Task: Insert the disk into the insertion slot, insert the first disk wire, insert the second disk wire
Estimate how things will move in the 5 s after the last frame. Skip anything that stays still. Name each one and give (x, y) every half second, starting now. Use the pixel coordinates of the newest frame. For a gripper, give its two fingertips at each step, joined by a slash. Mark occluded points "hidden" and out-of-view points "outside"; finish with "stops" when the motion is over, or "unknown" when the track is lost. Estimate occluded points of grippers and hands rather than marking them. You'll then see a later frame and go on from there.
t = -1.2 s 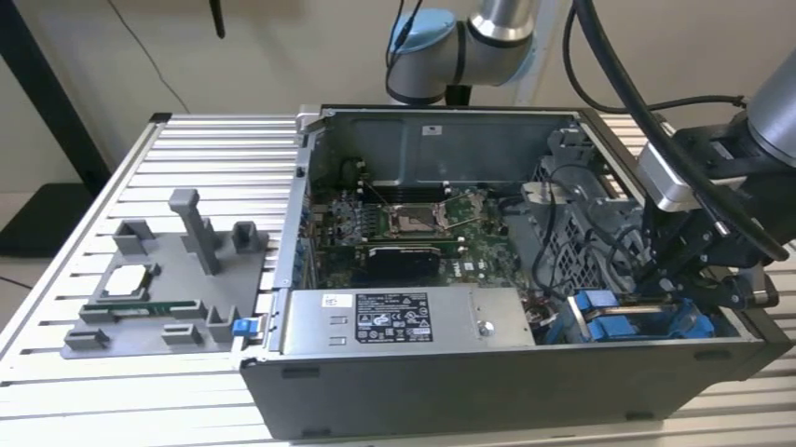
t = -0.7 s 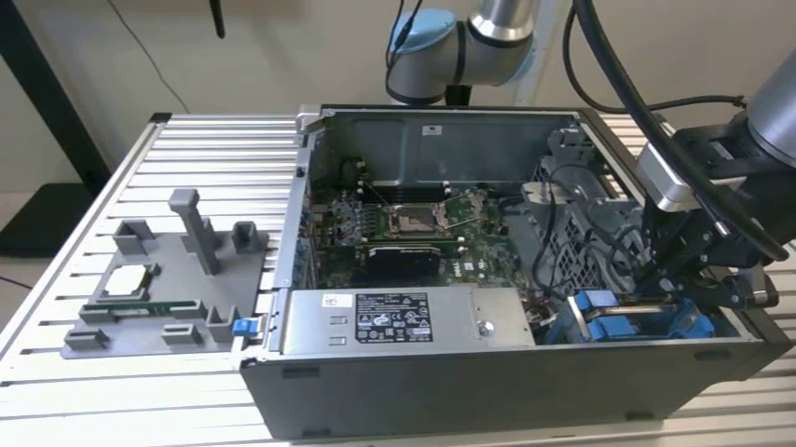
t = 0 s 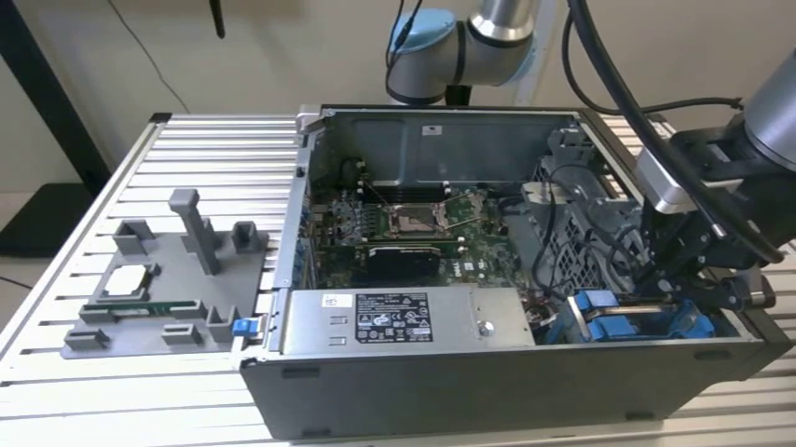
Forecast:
gripper: (650, 282)/(650, 282) (649, 282)/(649, 282) (648, 283)/(648, 283) (648, 283)/(648, 283) (648, 283)/(648, 283) (647, 285)/(647, 285) (645, 287)/(645, 287) (630, 245)/(676, 323) (631, 242)/(677, 320) (640, 228)/(689, 307) (651, 210)/(703, 292)

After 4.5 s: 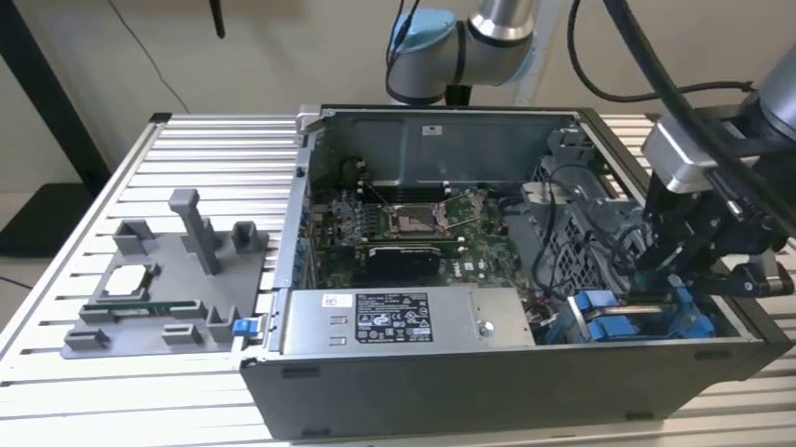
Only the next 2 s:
gripper: (640, 228)/(689, 307) (651, 210)/(703, 292) (663, 192)/(720, 274) (668, 183)/(727, 266) (668, 184)/(728, 267)

